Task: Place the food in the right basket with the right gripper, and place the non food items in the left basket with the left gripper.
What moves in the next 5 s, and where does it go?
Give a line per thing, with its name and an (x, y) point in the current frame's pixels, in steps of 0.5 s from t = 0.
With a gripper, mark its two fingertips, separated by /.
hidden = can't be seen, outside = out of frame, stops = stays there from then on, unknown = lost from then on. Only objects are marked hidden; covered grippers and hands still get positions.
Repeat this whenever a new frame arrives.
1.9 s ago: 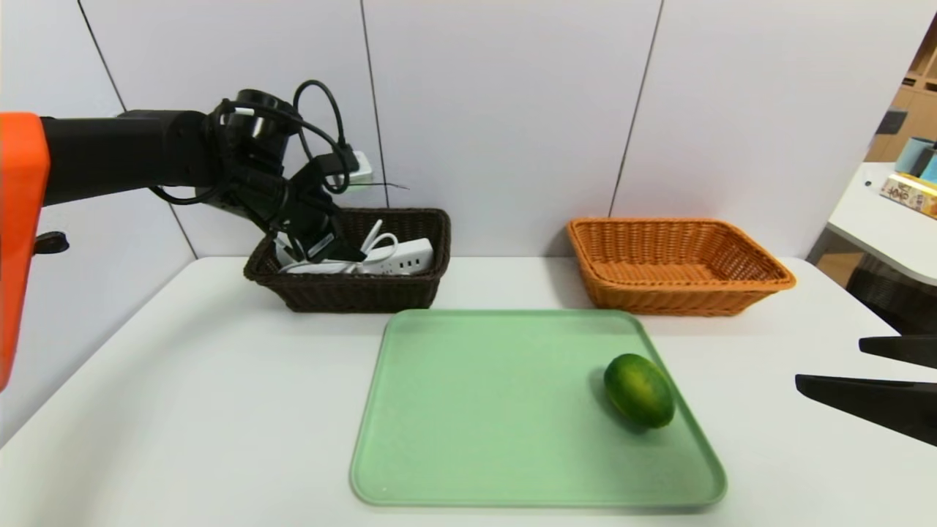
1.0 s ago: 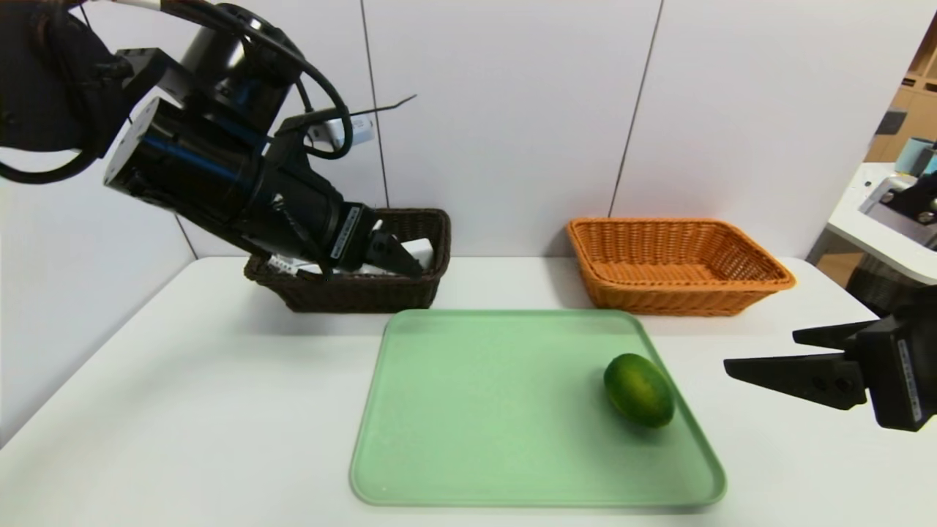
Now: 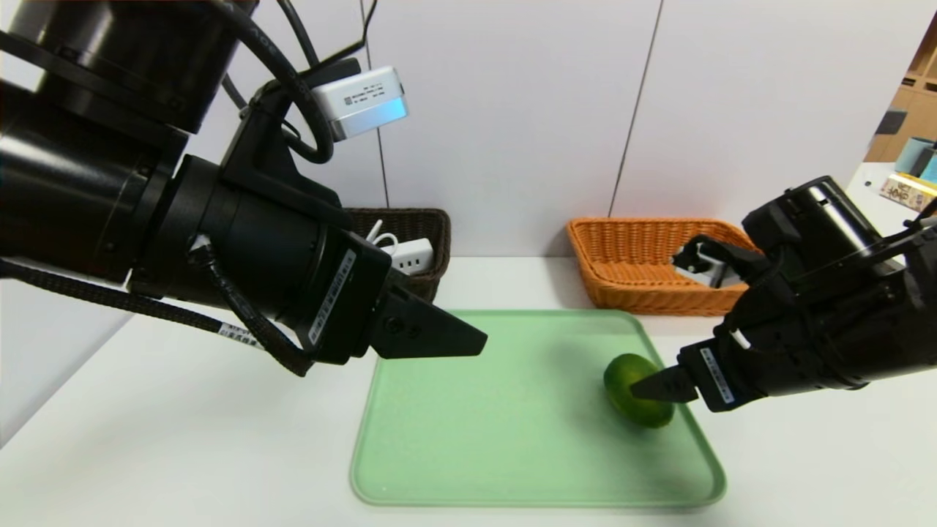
green lime: (638, 391) (638, 391) (642, 370) (647, 347) (656, 306) (669, 242) (677, 203) (673, 231) (676, 252) (677, 266) (677, 267)
robot's left gripper: (406, 284)/(482, 339) (417, 299)/(490, 364) (425, 298)/(498, 362) (426, 302)/(498, 365) (426, 300)/(498, 363) (427, 302)/(499, 365) (427, 303)/(498, 365) (428, 306)/(499, 367) (429, 306)/(500, 367) (426, 297)/(498, 354) (411, 280)/(483, 333)
robot's right gripper: (639, 394)/(701, 369) (610, 393)/(670, 371) (615, 399)/(657, 383) (622, 398)/(656, 385) (637, 302)/(673, 294) (659, 202)/(696, 201) (659, 204)/(695, 203) (655, 233)/(689, 233) (647, 238)/(695, 238) (653, 229)/(710, 228) (689, 204)/(758, 205)

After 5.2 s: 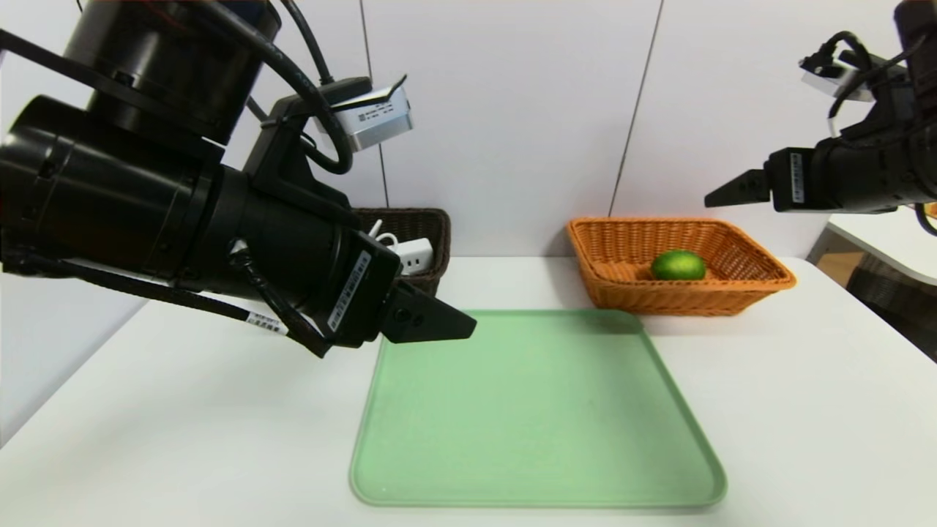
robot's left gripper: (399, 271)/(471, 321) (342, 274)/(412, 309) (266, 266)/(354, 275) (114, 301)/(219, 304) outside/(78, 377) outside outside outside outside outside outside
robot's right gripper: (713, 205)/(789, 205) (756, 268)/(837, 258) (807, 305)/(890, 289) (919, 372)/outside outside outside outside outside outside outside outside

